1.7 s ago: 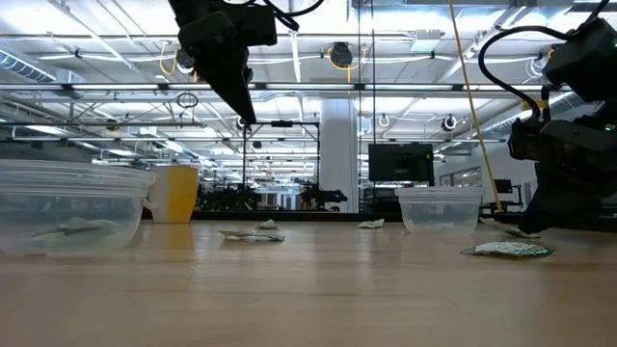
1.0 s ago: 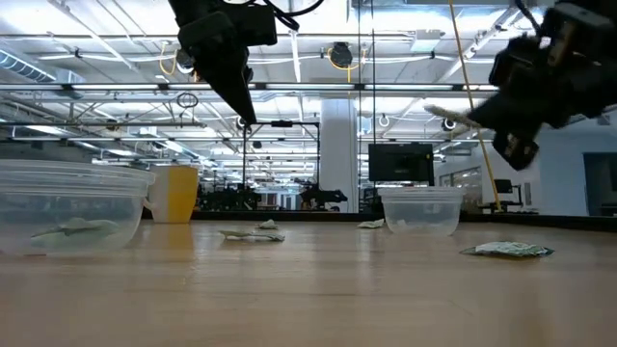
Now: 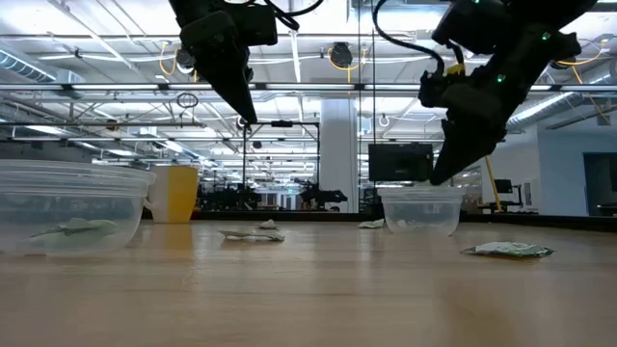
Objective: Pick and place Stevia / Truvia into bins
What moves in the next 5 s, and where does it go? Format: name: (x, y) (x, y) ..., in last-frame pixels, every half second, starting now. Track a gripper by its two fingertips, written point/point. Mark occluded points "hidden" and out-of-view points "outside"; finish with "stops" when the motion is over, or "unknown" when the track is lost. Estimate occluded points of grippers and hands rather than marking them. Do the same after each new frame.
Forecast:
green and white sweetener packet: (427, 185) (428, 199) (428, 213) (429, 224) stops
pale green sweetener packet: (268, 225) (268, 225) (268, 225) (268, 225) (268, 225) (268, 225) (268, 225) (249, 188) (183, 121) (102, 144) (84, 182)
robot's left gripper: (253, 122)/(251, 119) (253, 122)/(251, 120) (252, 138)/(255, 137) (268, 172)/(273, 169) (265, 215)/(271, 215) (271, 215)/(278, 215) (269, 227)/(273, 228) (276, 194)/(276, 193) (195, 128)/(195, 127) (119, 160)/(119, 160) (105, 190)/(105, 190)
robot's right gripper: (440, 174)/(440, 174) (434, 176)/(437, 177) (387, 131)/(390, 135) (375, 113)/(376, 115) (366, 97)/(367, 100) (366, 97)/(367, 100) (366, 97)/(367, 100) (366, 97)/(367, 100) (368, 101)/(369, 104) stops

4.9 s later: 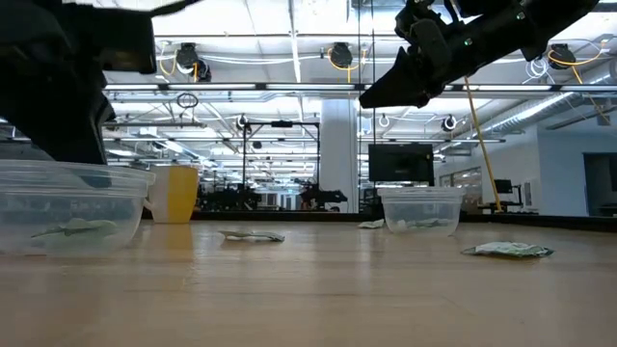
pale green sweetener packet: (85, 177) (80, 200) (77, 214) stops
green and white sweetener packet: (371, 224) (371, 224) (371, 224) (371, 224) (371, 224) (371, 224) (368, 225) (367, 225) (372, 206) (383, 175) (399, 181)
clear plastic bin: (421, 211) (421, 211) (421, 211) (421, 211) (421, 211) (422, 209) (430, 209) stops
robot's left gripper: (106, 189)/(105, 189) (111, 190)/(107, 190) (123, 156)/(119, 152) (179, 92)/(179, 86) (198, 100)/(199, 98) stops
robot's right gripper: (368, 101)/(370, 104) (368, 101)/(370, 105) (372, 113)/(375, 116) (379, 138)/(386, 142) (390, 193)/(399, 195) (386, 215)/(396, 218) (381, 216)/(389, 218) (382, 216)/(384, 217) (380, 209)/(380, 209) (385, 157)/(385, 157) (439, 136)/(439, 136)

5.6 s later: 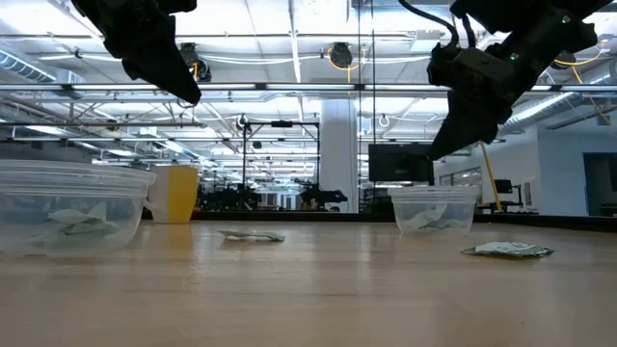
pale green sweetener packet: (252, 235) (252, 235) (252, 235) (252, 235) (252, 235) (256, 235) (267, 235) (270, 236) (272, 236) (278, 236) (284, 236)
robot's left gripper: (198, 100)/(199, 97) (215, 95)/(216, 89) (229, 189)/(234, 185) (222, 200)/(228, 195) (209, 215)/(218, 210) (221, 240)/(231, 234) (231, 235)/(240, 229) (246, 226)/(255, 219) (253, 224)/(255, 220) (247, 234)/(243, 234) (250, 251)/(248, 252)
robot's right gripper: (436, 150)/(436, 150) (408, 123)/(408, 123) stops

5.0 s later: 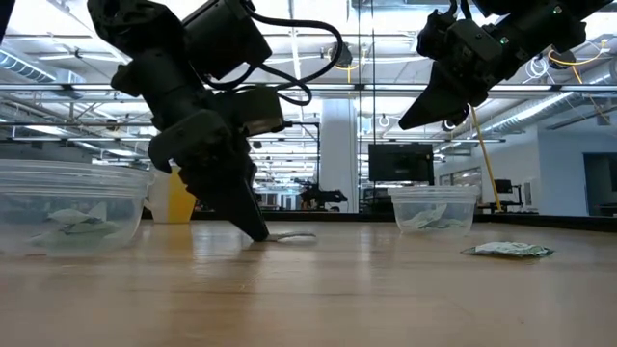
pale green sweetener packet: (284, 236) (263, 162) (143, 114) (68, 134) (66, 190) (66, 212) stops
green and white sweetener packet: (507, 250) (507, 250) (507, 250) (507, 250) (507, 250) (507, 250) (507, 250) (507, 250) (496, 249) (480, 249) (474, 249)
robot's left gripper: (250, 251)/(248, 252) (254, 196)/(254, 196) (107, 92)/(107, 91) (41, 131)/(40, 130) (59, 166)/(56, 164) (83, 159)/(75, 153) (143, 142)/(139, 135) (189, 119)/(185, 110) stops
robot's right gripper: (407, 122)/(407, 122) (407, 122)/(407, 122) (408, 123)/(408, 123) (407, 121)/(407, 121) (406, 121)/(406, 121) (405, 120)/(405, 120) (414, 81)/(411, 86) (491, 152)/(463, 157) (519, 237)/(485, 235) (493, 234)/(462, 230) (485, 218)/(452, 215)

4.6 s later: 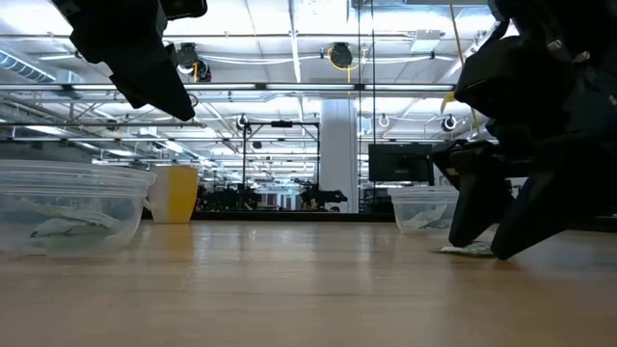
green and white sweetener packet: (476, 249) (473, 249) (459, 250) (444, 242) (397, 159) (412, 167) (421, 206) (422, 215) stops
robot's left gripper: (190, 116)/(186, 107) (190, 116)/(185, 107) (190, 116)/(186, 107) (190, 116)/(186, 107) (189, 117)/(185, 108) (189, 117)/(185, 108) (190, 116)/(185, 108) (192, 117)/(187, 109) (164, 68)/(160, 59) (117, 49)/(115, 43) (133, 63)/(129, 55)
robot's right gripper: (492, 233)/(460, 229) (483, 221)/(451, 218) (473, 244)/(442, 238) (453, 241)/(443, 239) (406, 162)/(403, 161) (416, 155)/(416, 154) (424, 177)/(422, 176) (421, 148)/(419, 149) (457, 48)/(454, 55) (494, 40)/(488, 50) (516, 28)/(507, 40)

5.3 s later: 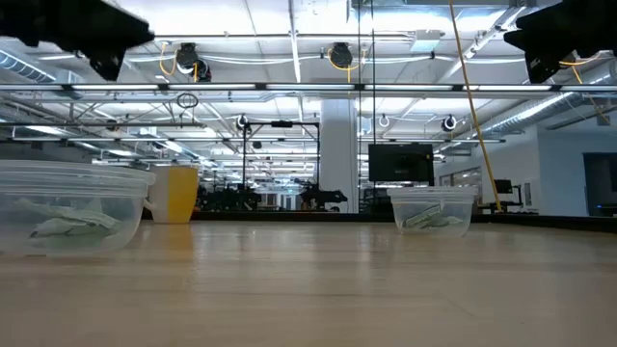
robot's left gripper: (153, 33)/(147, 24) (142, 52)/(139, 45) (135, 48)/(131, 41) (143, 59)/(137, 52) (147, 56)/(141, 50) (147, 63)/(141, 58) stops
robot's right gripper: (516, 21)/(507, 33) (518, 31)/(509, 44) (512, 40)/(504, 52) (508, 48)/(500, 60) (507, 44)/(499, 55) (502, 75)/(494, 85) (497, 80)/(489, 90) stops

